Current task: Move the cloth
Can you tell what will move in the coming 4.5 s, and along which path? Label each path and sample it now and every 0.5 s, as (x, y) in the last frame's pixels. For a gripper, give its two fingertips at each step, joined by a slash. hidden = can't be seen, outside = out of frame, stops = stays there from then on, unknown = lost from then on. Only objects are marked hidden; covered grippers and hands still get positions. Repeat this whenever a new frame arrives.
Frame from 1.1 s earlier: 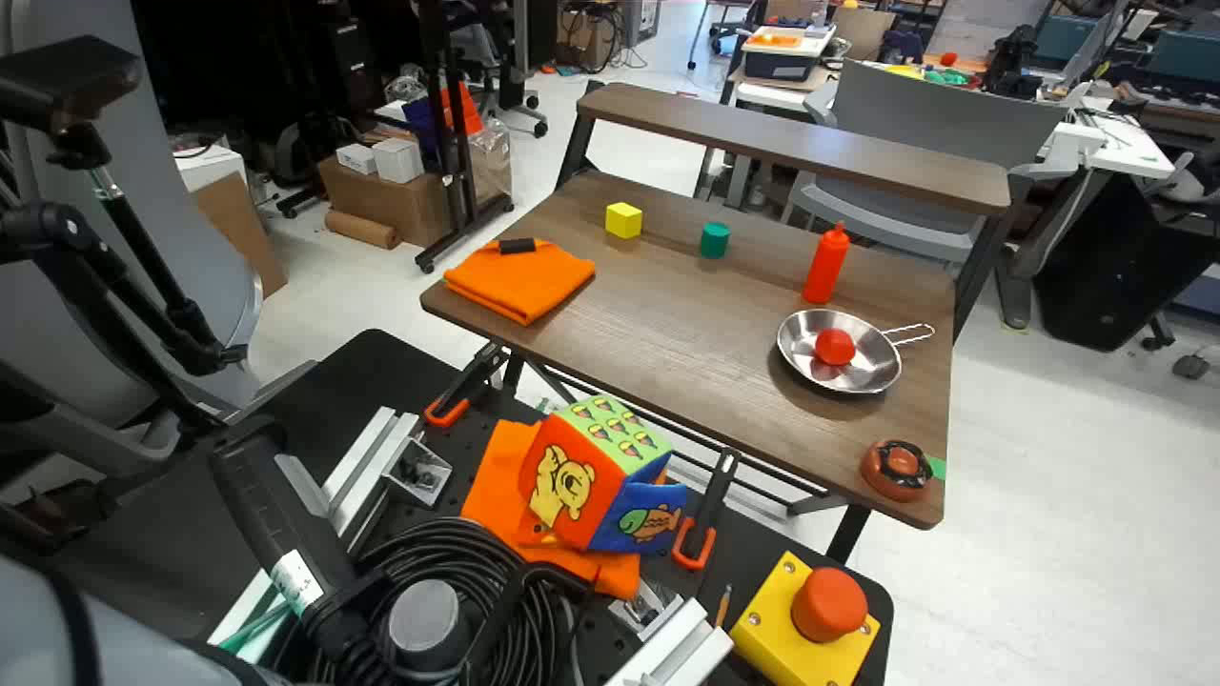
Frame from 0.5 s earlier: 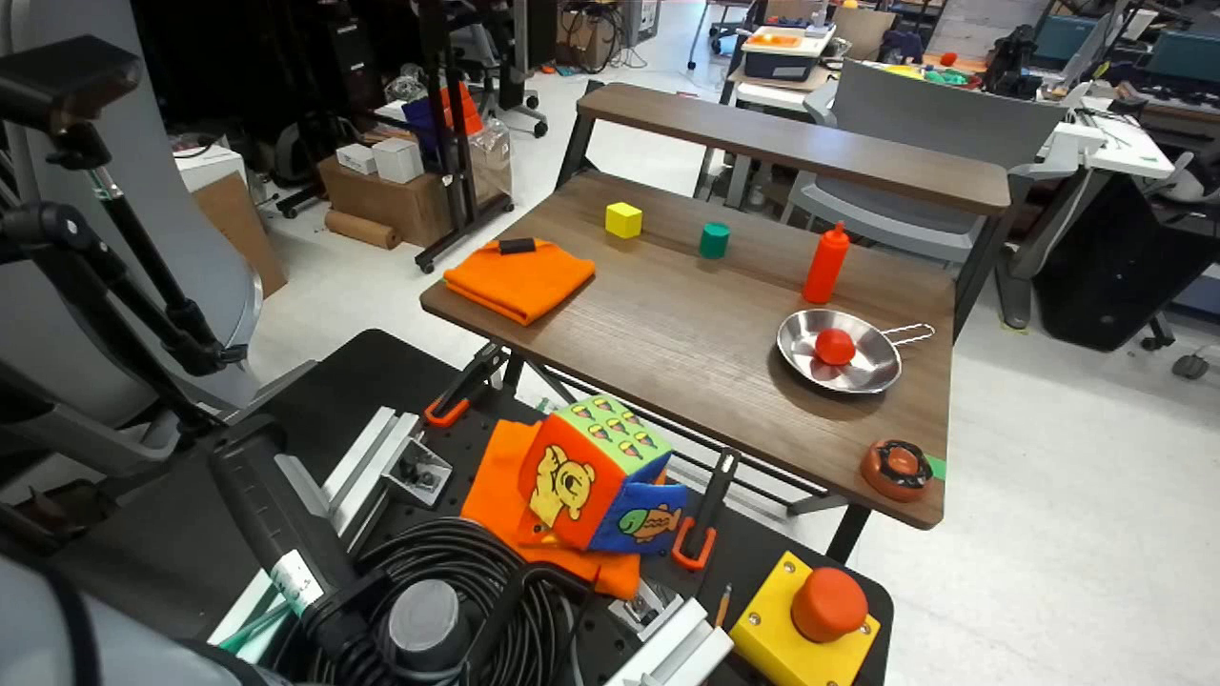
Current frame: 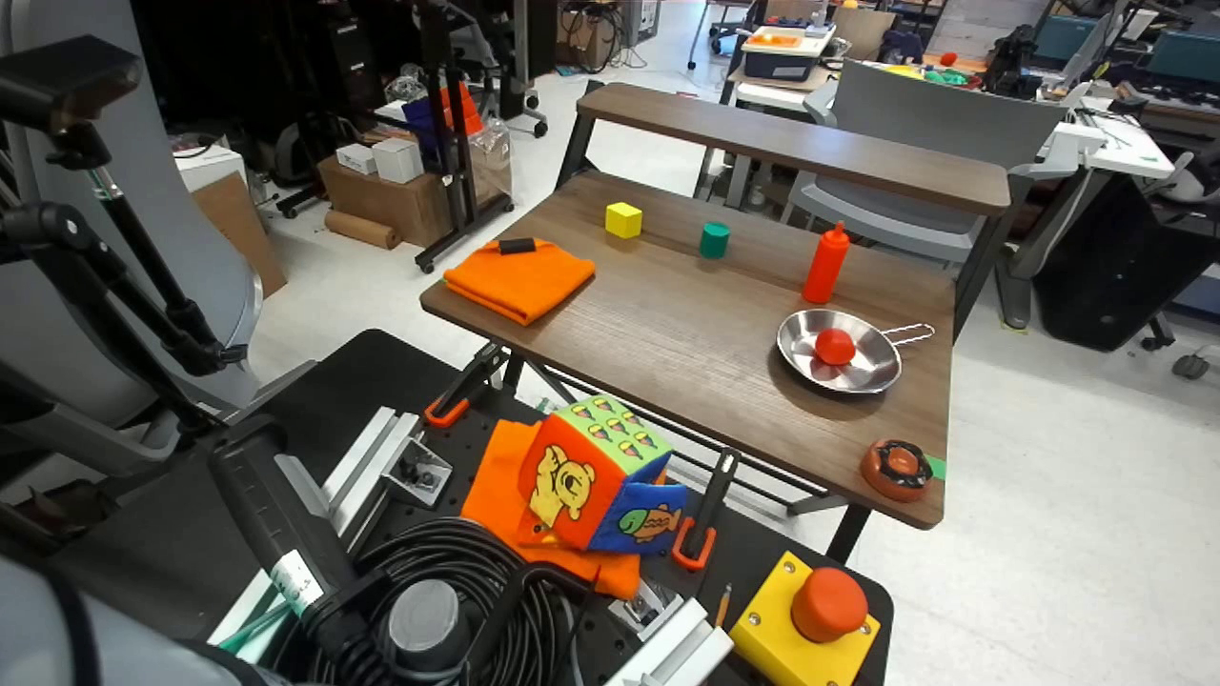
folded orange cloth: (518, 278) (518, 278) (518, 278) (518, 278) (520, 278) (531, 278) (604, 311) (678, 344) (689, 356) (672, 342)
gripper: (510, 113)/(440, 66) (536, 148)/(470, 115) (545, 205)/(484, 182) (531, 232)/(477, 215) (528, 259)/(480, 242) (543, 292)/(501, 274) (607, 308)/(567, 290) (699, 334)/(646, 333) (720, 320)/(662, 333) (649, 285)/(599, 278)

